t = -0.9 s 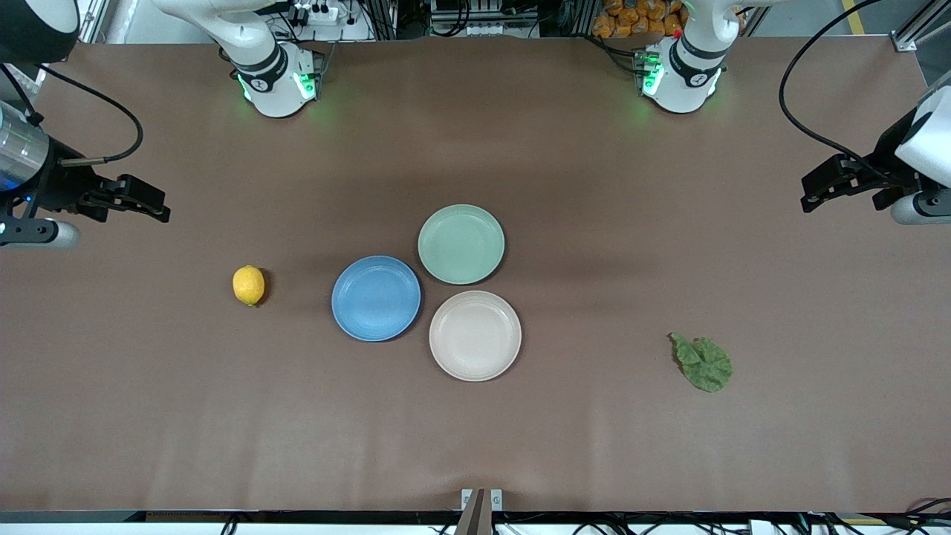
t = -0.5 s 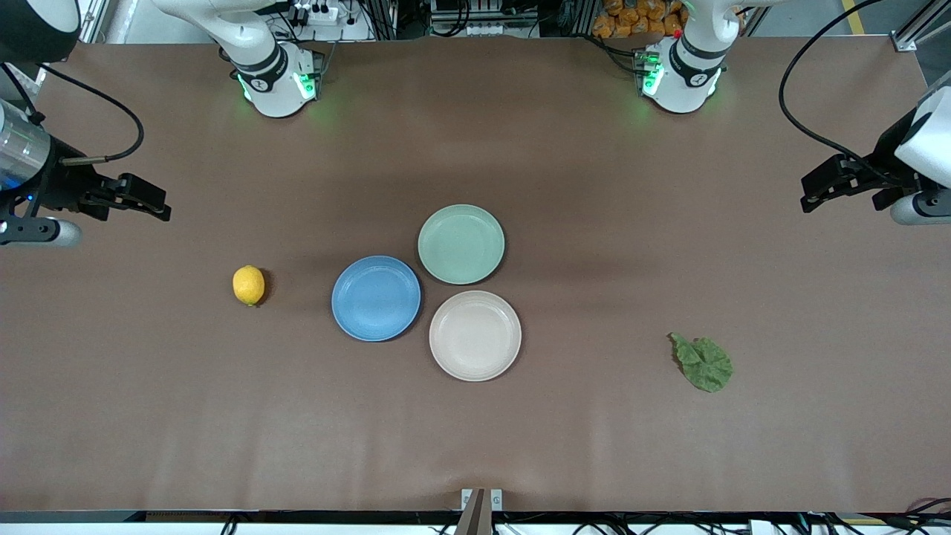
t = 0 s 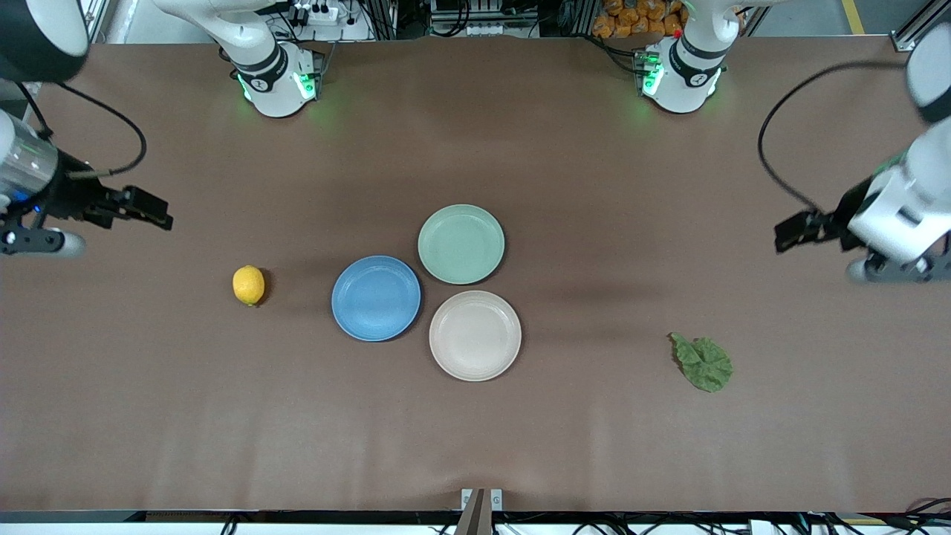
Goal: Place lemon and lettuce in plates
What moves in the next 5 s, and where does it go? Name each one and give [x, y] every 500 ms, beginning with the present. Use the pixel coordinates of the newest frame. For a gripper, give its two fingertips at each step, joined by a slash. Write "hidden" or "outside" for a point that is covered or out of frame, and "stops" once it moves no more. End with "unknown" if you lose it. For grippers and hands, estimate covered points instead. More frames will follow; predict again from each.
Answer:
yellow lemon: [250, 285] [250, 285] [250, 285] [250, 285] [250, 285] [243, 282] [269, 283] [336, 290] [365, 292] [372, 294] [372, 295]
green lettuce leaf: [703, 363] [703, 363] [703, 363] [703, 363] [704, 364] [687, 363] [637, 355] [551, 335] [502, 339] [487, 341] [484, 341]
robot's left gripper: [780, 247]/[839, 245] [730, 318]/[779, 316] [697, 345]/[738, 342] [683, 353]/[722, 352] [682, 355]/[710, 354] [688, 356]/[690, 356] [626, 347]/[628, 346] [533, 325]/[535, 324] [480, 331]/[483, 330] [467, 345]/[495, 335] [533, 333]/[579, 322]
robot's right gripper: [114, 223]/[169, 224] [176, 258]/[221, 260] [210, 283]/[249, 286] [220, 288]/[257, 290] [226, 287]/[262, 289] [236, 286]/[261, 287] [250, 286]/[276, 284] [328, 296]/[355, 293] [360, 296]/[386, 294] [357, 298]/[393, 296] [317, 300]/[358, 299]

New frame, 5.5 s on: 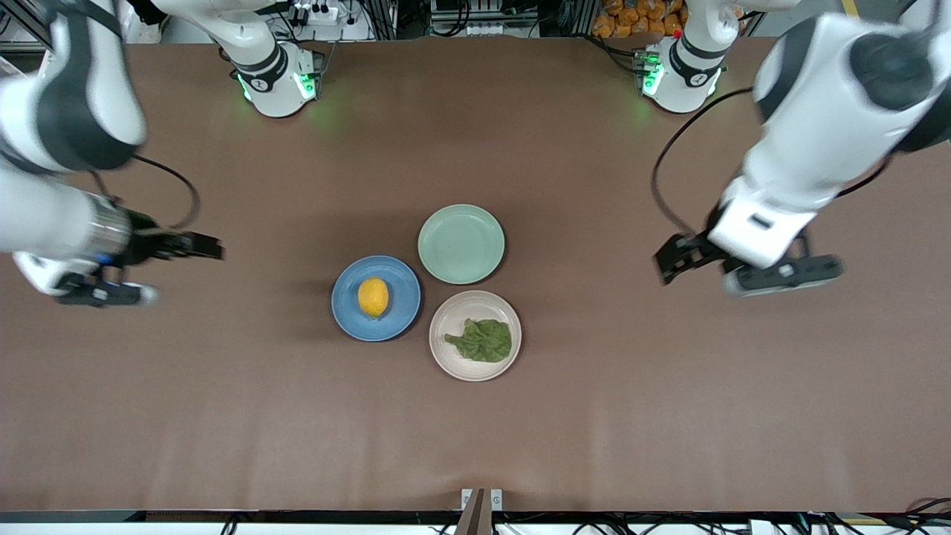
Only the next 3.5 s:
robot's left gripper: [667, 278]/[723, 271] [762, 237]/[821, 227] [802, 211]/[861, 199] [798, 205]/[857, 192] [805, 201]/[865, 189] stops
robot's right gripper: [170, 253]/[218, 252] [101, 209]/[155, 209] [118, 194]/[179, 192] [103, 195]/[163, 195] [88, 202]/[149, 204] [72, 196]/[133, 200] stops

